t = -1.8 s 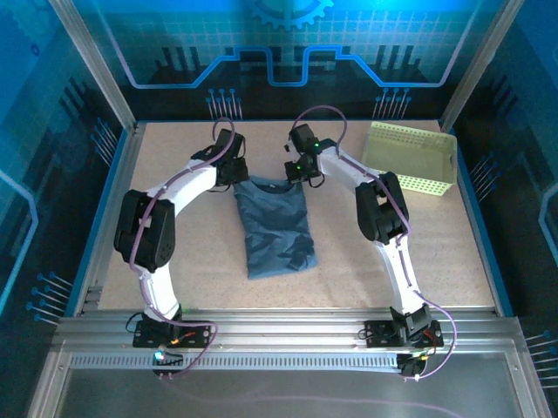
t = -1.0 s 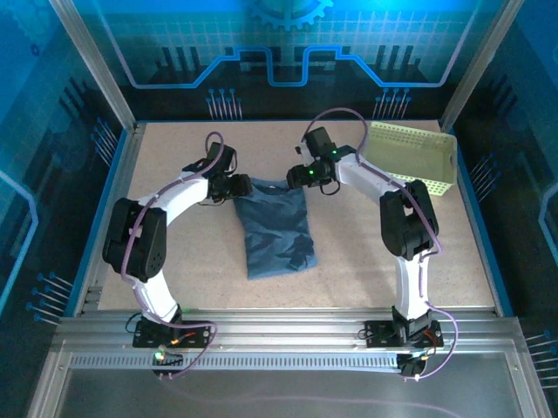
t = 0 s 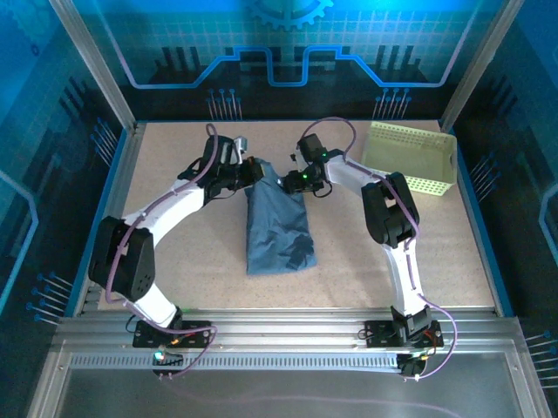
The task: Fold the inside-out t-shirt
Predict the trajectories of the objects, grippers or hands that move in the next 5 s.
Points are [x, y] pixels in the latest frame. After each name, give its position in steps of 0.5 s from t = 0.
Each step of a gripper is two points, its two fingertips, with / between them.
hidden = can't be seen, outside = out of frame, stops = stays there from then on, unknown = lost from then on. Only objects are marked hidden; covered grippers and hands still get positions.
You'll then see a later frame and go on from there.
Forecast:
blue t-shirt: [278, 222] [278, 225] [278, 227] [277, 227] [275, 217] [272, 175] [275, 166] [282, 205] [284, 230] [284, 164] [287, 172]
robot's left gripper: [261, 172]/[261, 172] [236, 199]/[244, 193] [242, 198]/[256, 190] [250, 195]/[258, 191] [253, 188]/[254, 187] [251, 157]/[252, 156] [251, 114]/[252, 113] [263, 198]/[263, 198] [268, 228]/[269, 228] [268, 138]/[270, 138] [266, 126]/[267, 126]
robot's right gripper: [289, 189]/[300, 188] [291, 187]/[304, 186] [289, 185]/[304, 185] [284, 189]/[295, 189] [290, 186]/[291, 186] [292, 150]/[293, 150] [291, 100]/[292, 100] [299, 187]/[300, 187] [312, 219]/[313, 219] [303, 128]/[303, 128] [297, 110]/[297, 109]

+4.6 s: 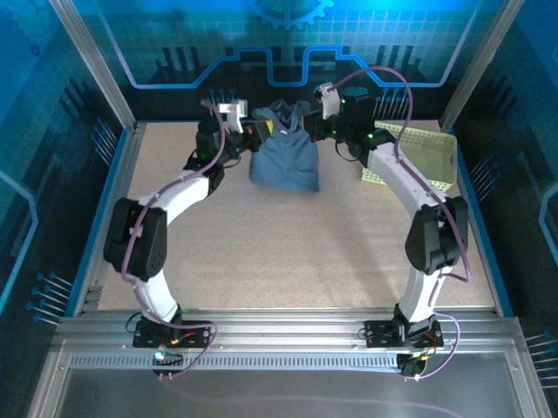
blue t-shirt: [284, 147] [288, 178] [292, 208] [293, 228] [293, 224] [293, 217] stops
robot's left gripper: [269, 123]/[270, 123] [267, 142]/[268, 143] [286, 206]/[287, 207] [282, 233]/[283, 234] [271, 217]/[272, 217] [270, 202]/[272, 201] [250, 203]/[262, 197] [259, 199]/[275, 196] [251, 187]/[269, 181] [259, 195]/[269, 191] [278, 178]/[278, 178]
robot's right gripper: [303, 119]/[304, 119] [297, 125]/[297, 125] [305, 185]/[306, 185] [319, 213]/[320, 212] [315, 204]/[315, 204] [315, 195]/[316, 195] [316, 195]/[329, 194] [309, 184]/[324, 182] [305, 198]/[320, 197] [308, 200]/[323, 199] [310, 199]/[326, 198]

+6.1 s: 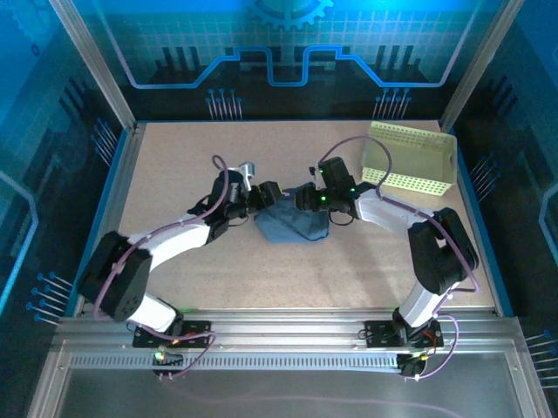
robot's left gripper: [268, 194]/[279, 189] [263, 220]/[274, 214] [252, 237]/[265, 232] [265, 238]/[270, 237] [264, 235]/[264, 235] [257, 242]/[269, 242] [265, 246]/[275, 253] [273, 244]/[283, 256] [284, 237]/[286, 240] [277, 247]/[282, 252] [273, 232]/[282, 239]
robot's right gripper: [299, 200]/[312, 200] [315, 213]/[326, 215] [316, 230]/[330, 229] [320, 234]/[324, 234] [325, 229]/[326, 229] [328, 237]/[328, 237] [332, 233]/[333, 233] [330, 229]/[331, 229] [332, 227]/[333, 227] [335, 224]/[336, 224] [339, 214]/[353, 215]

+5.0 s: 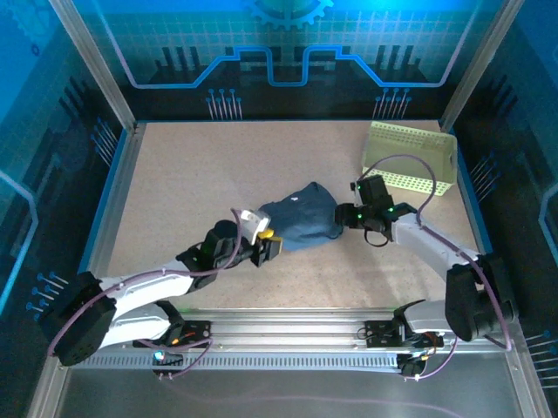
blue t-shirt: [302, 218] [305, 219] [303, 221] [299, 221] [279, 219] [278, 219] [281, 214] [287, 211] [296, 208] [272, 199] [226, 186]
robot's left gripper: [272, 233]/[281, 240] [290, 230]/[300, 231] [270, 234]/[283, 235] [266, 236]/[281, 234] [228, 217]/[240, 212] [227, 230]/[241, 223] [236, 229]/[243, 225] [255, 213]/[259, 211] [258, 207]/[266, 203] [257, 200]/[257, 200] [191, 171]/[191, 171]
robot's right gripper: [339, 215]/[353, 216] [317, 208]/[327, 210] [327, 217]/[340, 218] [330, 230]/[344, 231] [289, 241]/[304, 240] [318, 224]/[337, 224] [322, 227]/[341, 227] [324, 229]/[344, 230] [326, 228]/[346, 228] [328, 229]/[348, 229] [335, 225]/[356, 226]

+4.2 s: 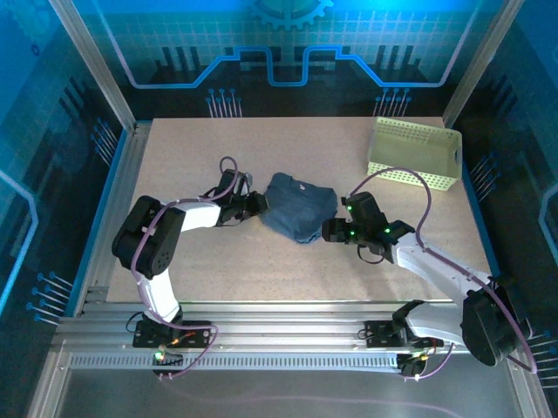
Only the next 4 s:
blue t-shirt: [299, 207] [253, 194] [208, 181] [187, 173] [183, 168] [179, 164] stops
robot's left gripper: [262, 207]/[266, 205] [236, 188]/[236, 188] [167, 174]/[167, 174] [154, 184]/[163, 172] [199, 184]/[210, 174] [190, 169]/[208, 155] [179, 190]/[207, 184] [183, 200]/[211, 200] [184, 195]/[211, 196]
robot's right gripper: [327, 228]/[347, 228] [332, 226]/[352, 227] [337, 224]/[358, 226] [337, 225]/[358, 226] [337, 225]/[357, 226] [342, 225]/[364, 226] [368, 203]/[398, 201] [359, 196]/[387, 191] [358, 197]/[386, 192]

